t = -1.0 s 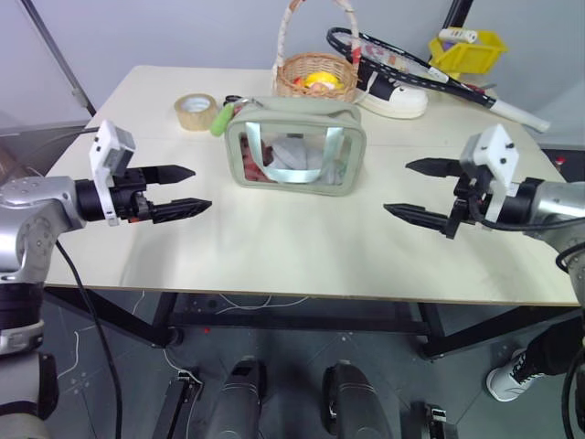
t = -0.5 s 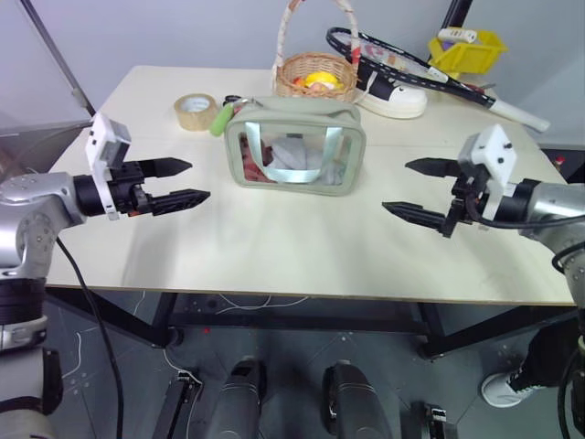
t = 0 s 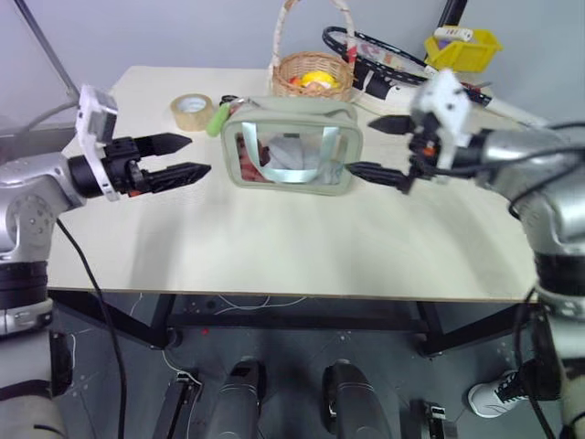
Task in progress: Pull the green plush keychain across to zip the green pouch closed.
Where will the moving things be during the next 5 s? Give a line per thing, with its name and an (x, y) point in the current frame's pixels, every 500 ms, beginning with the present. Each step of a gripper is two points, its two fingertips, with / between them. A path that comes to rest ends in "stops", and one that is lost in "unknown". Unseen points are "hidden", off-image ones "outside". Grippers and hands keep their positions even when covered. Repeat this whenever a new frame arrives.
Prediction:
green zippered pouch: (292, 146) (283, 145) (284, 141) (292, 182) (292, 195) (294, 199) (294, 201) (297, 198) stops
green plush keychain: (219, 119) (210, 119) (206, 99) (213, 161) (210, 166) (209, 180) (207, 176) (212, 156) (218, 147) (218, 148) (225, 147)
left gripper: (192, 140)/(211, 167) (189, 129)/(209, 154) (187, 131)/(209, 157) (197, 131)/(218, 157) (201, 133)/(222, 159) (197, 134)/(215, 161) (191, 160)/(204, 187) (196, 155)/(209, 171) (200, 155)/(204, 162) (188, 152)/(200, 171) (213, 147)/(227, 170)
right gripper: (367, 124)/(345, 166) (286, 118)/(280, 144) (294, 120)/(291, 128) (310, 164)/(303, 178) (312, 172)/(302, 187) (338, 141)/(331, 187) (352, 180)/(345, 201) (355, 181)/(345, 195) (356, 182)/(346, 197) stops

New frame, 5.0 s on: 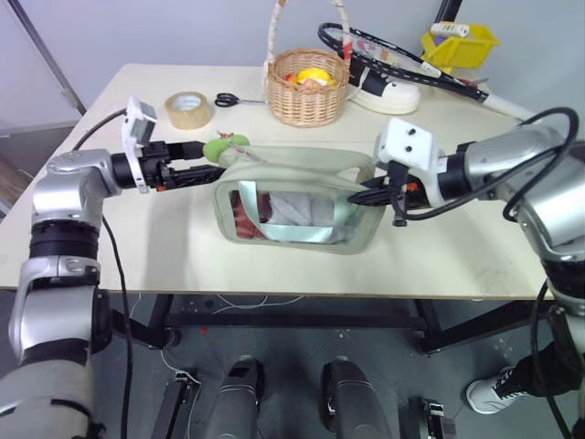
green plush keychain: (225, 147) (218, 146) (265, 134) (284, 155) (284, 155) (291, 156) (293, 147) (305, 151) (342, 158) (416, 185) (429, 203)
left gripper: (213, 147)/(227, 170) (210, 152)/(215, 158) (251, 136)/(257, 145) (227, 150)/(230, 187) (218, 182)/(227, 192) (225, 179)/(235, 189) (225, 179)/(235, 190) (225, 180)/(235, 191) stops
right gripper: (357, 185)/(347, 199) (358, 187)/(347, 201) (356, 187)/(344, 201) (356, 186)/(344, 200) (356, 184)/(345, 198) (302, 123)/(288, 176) (295, 146)/(282, 163) (307, 142)/(293, 164) (345, 151)/(332, 163) (417, 181)/(407, 190) (431, 201)/(423, 209)

